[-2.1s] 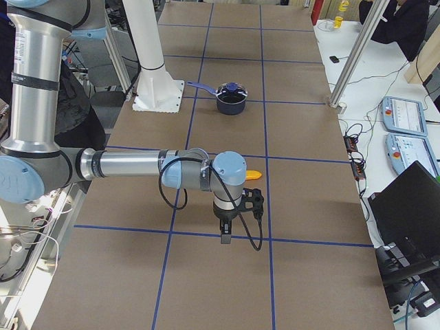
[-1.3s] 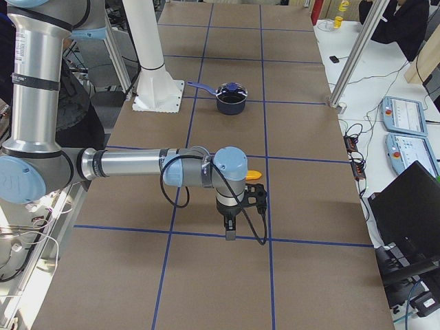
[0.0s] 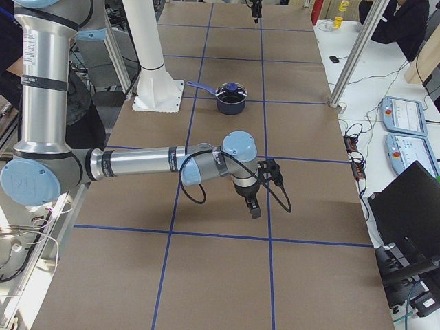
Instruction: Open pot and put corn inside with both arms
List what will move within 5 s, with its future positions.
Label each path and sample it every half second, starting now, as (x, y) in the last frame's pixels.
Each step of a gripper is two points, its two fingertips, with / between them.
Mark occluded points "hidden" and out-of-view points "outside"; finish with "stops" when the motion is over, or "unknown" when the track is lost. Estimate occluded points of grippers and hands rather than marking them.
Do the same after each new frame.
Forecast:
glass lid with blue knob: (232, 91) (232, 91) (232, 91) (232, 91) (232, 91) (232, 91) (232, 91) (233, 88) (238, 77) (239, 63) (235, 46)
robot's left gripper: (260, 18)/(256, 24) (254, 41)/(251, 48) (241, 63)/(240, 72) (232, 79)/(232, 89) (230, 81)/(229, 91) (231, 83)/(230, 94) (233, 84)/(232, 94) (233, 87)/(232, 94) (239, 77)/(238, 83) (243, 56)/(240, 62) (239, 38)/(235, 43)

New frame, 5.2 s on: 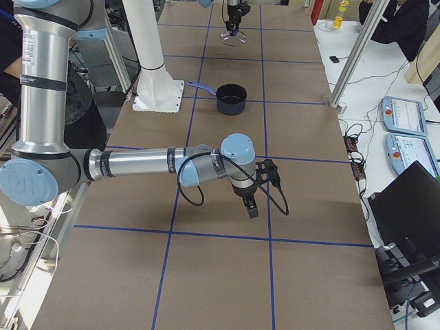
yellow corn cob: hidden hidden hidden hidden hidden (246, 175) (246, 175) (246, 175) (246, 175) (247, 173) (250, 162)
robot's left gripper: (237, 34)/(231, 38) (236, 36)/(230, 40) (236, 38)/(231, 42) (240, 33)/(233, 39) (247, 12)/(242, 18) outside outside stops
robot's right gripper: (245, 192)/(253, 214) (244, 192)/(252, 214) (244, 192)/(252, 214) (244, 192)/(252, 214) (244, 192)/(252, 213) (246, 185)/(253, 207) (249, 171)/(252, 191) (249, 164)/(251, 181) (252, 165)/(255, 180) (250, 171)/(253, 182) (254, 162)/(256, 168)

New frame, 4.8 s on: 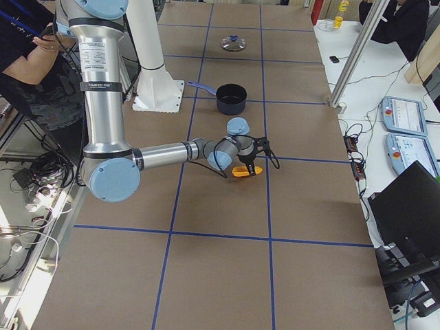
yellow corn cob: (247, 171) (256, 143) (251, 110) (244, 103) (238, 101) (232, 99) stops
robot's right gripper: (252, 169)/(253, 175) (260, 138)/(262, 144) (254, 102)/(254, 108) (244, 89)/(244, 95) (245, 87)/(243, 99) (263, 100)/(264, 113) (273, 133)/(279, 148) (259, 177)/(266, 197) (228, 221)/(231, 246) (231, 232)/(233, 257) (238, 219)/(243, 243)

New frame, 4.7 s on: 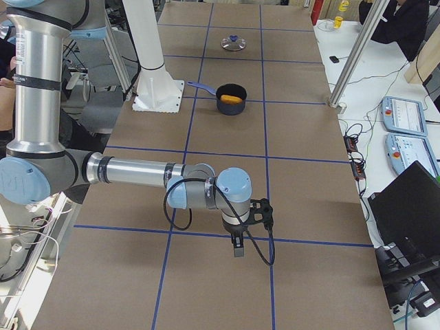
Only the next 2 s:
robot's right gripper: (235, 227)/(238, 252) (239, 216)/(244, 240) (239, 215)/(244, 239) stops

